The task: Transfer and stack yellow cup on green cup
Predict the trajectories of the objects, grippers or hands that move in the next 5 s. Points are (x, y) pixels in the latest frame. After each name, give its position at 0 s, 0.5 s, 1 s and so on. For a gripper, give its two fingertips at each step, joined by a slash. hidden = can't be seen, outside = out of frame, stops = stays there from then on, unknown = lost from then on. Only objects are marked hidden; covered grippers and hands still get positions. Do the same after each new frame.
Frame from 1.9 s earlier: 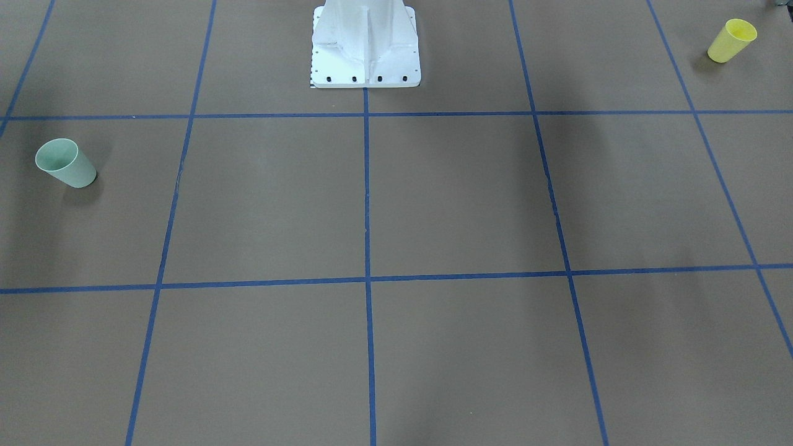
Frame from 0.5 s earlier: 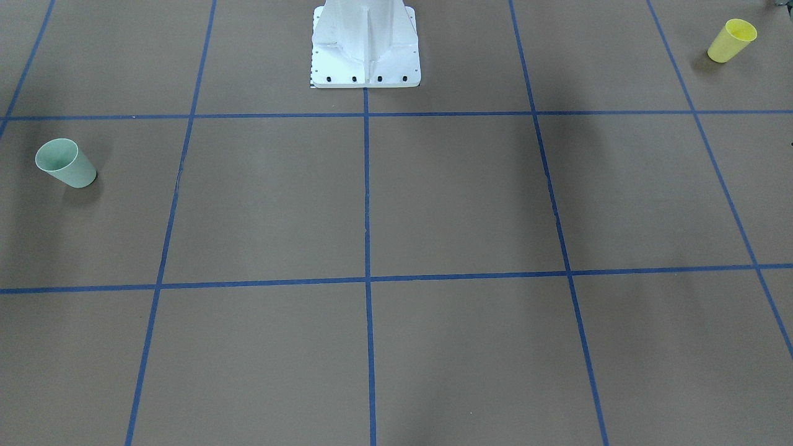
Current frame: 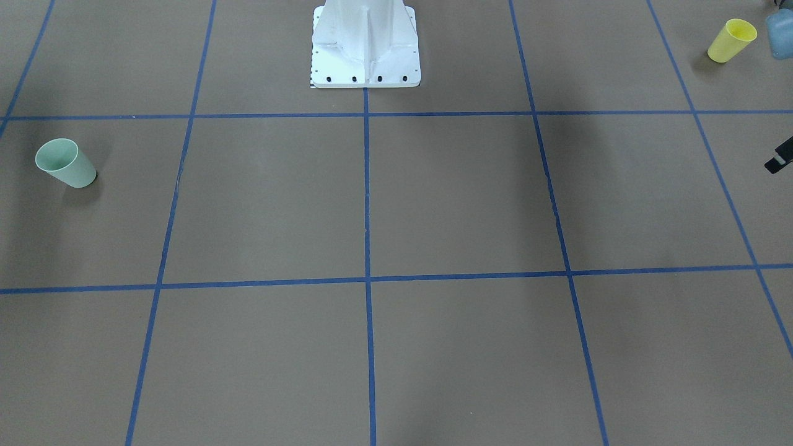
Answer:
robot's left gripper: outside/(762, 180) (788, 176)/(765, 205) (789, 160)/(775, 198) (754, 130)/(756, 169) (746, 93)/(761, 128) (732, 73)/(752, 102) (716, 57)/(738, 85) (712, 51)/(730, 79) (717, 47)/(739, 73) (709, 43)/(731, 67) (713, 35)/(737, 59)

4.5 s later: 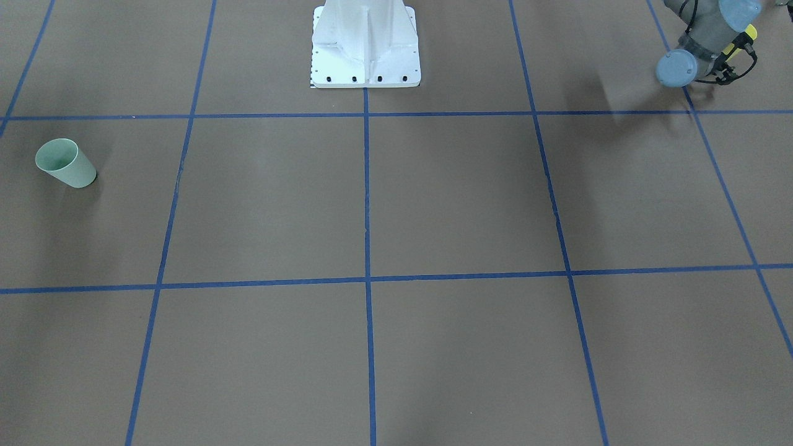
robot's left gripper: (709, 43)/(732, 68) (713, 36)/(736, 60) (709, 34)/(732, 57) (709, 28)/(732, 52) (718, 24)/(742, 47) (721, 24)/(744, 48) (723, 26)/(745, 47) (733, 25)/(750, 43) (769, 3)/(785, 23) outside outside

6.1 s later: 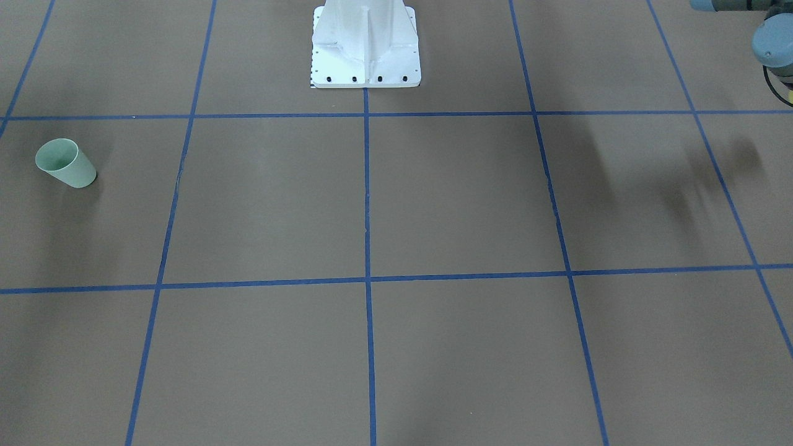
yellow cup: hidden hidden hidden (690, 286) (593, 286) (497, 279) (404, 235) (354, 208) (341, 195) (329, 184) (328, 184)
robot's left gripper: outside outside outside/(789, 244) (698, 274)/(670, 302) (585, 295)/(543, 306) (452, 271)/(407, 262) (388, 239)/(347, 222) (370, 225)/(334, 203) (350, 208)/(318, 185) (346, 204)/(315, 180) (345, 203)/(313, 180)
robot's right gripper: outside outside outside outside outside (35, 198)/outside (142, 212)/(83, 238) (216, 223)/(157, 245) (272, 211)/(215, 234) (304, 212)/(247, 235) (327, 197)/(274, 221)

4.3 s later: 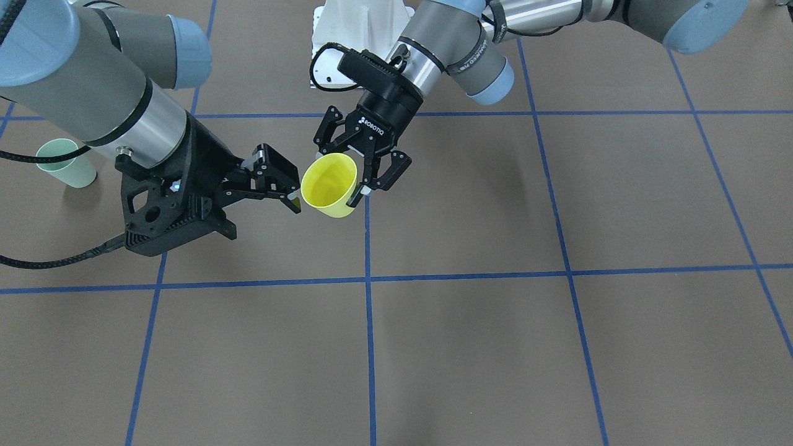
yellow cup: (330, 185) (329, 184) (328, 184) (327, 183) (327, 182) (327, 182) (327, 181) (329, 177) (334, 170) (303, 182) (268, 196)
robot's left gripper: (348, 205)/(316, 182) (345, 203)/(314, 180) (344, 203)/(313, 179) (345, 203)/(314, 179) (344, 202)/(313, 178) (343, 201)/(312, 177) (344, 202)/(313, 178) (344, 200)/(313, 176) (345, 201)/(310, 173) (352, 199)/(309, 165) (377, 195)/(335, 162)
robot's right gripper: (293, 210)/(237, 234) (320, 205)/(265, 229) (335, 190)/(285, 214) (332, 185)/(284, 210) (328, 183)/(280, 209) (328, 183)/(284, 207) (320, 189)/(300, 200) (320, 188)/(301, 199) (313, 187)/(308, 189) (307, 189)/(305, 190) (243, 210)/(240, 211)

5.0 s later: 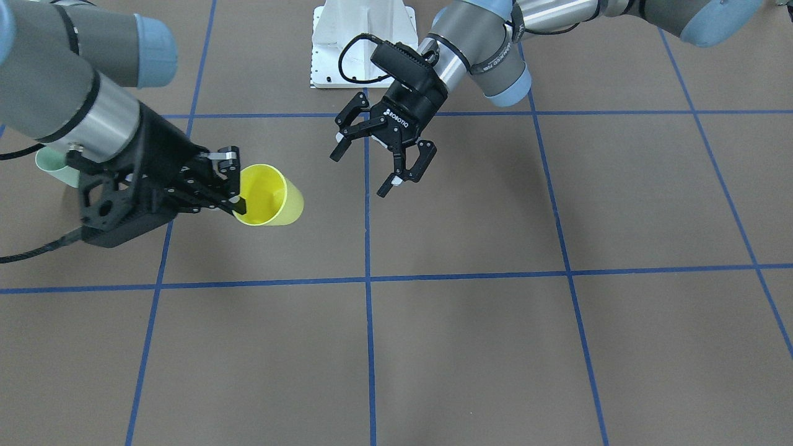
yellow cup: (268, 196) (178, 171) (89, 146) (26, 132) (25, 142) (27, 147) (32, 145) (38, 144) (47, 148) (58, 155) (59, 157)
robot's left gripper: (377, 195)/(335, 162) (437, 239)/(390, 213) (509, 292)/(460, 279) (584, 315)/(532, 310) (696, 327)/(635, 319) (754, 326)/(687, 313) (757, 325)/(690, 312) (759, 325)/(691, 312) (765, 326)/(696, 313) (777, 326)/(707, 314) (781, 326)/(711, 314)
robot's right gripper: (243, 210)/(240, 211) (94, 197)/(92, 197) (26, 146)/(24, 146) (3, 135)/(1, 135) (4, 154)/(1, 154) (12, 147)/(10, 148) (14, 138)/(12, 139) (23, 147)/(21, 147) (24, 152)/(22, 152) (33, 150)/(26, 152) (49, 143)/(8, 154)

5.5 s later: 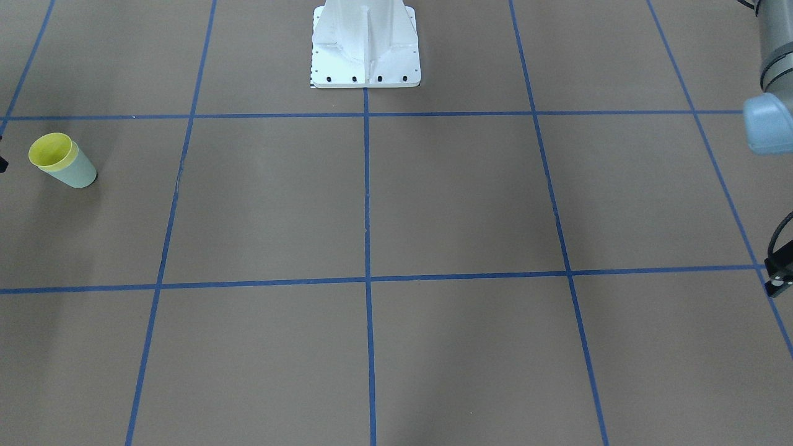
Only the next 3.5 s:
robot's left gripper: outside/(771, 290) outside outside outside outside outside outside outside
robot's right gripper: (9, 174)/outside outside outside outside outside outside outside outside

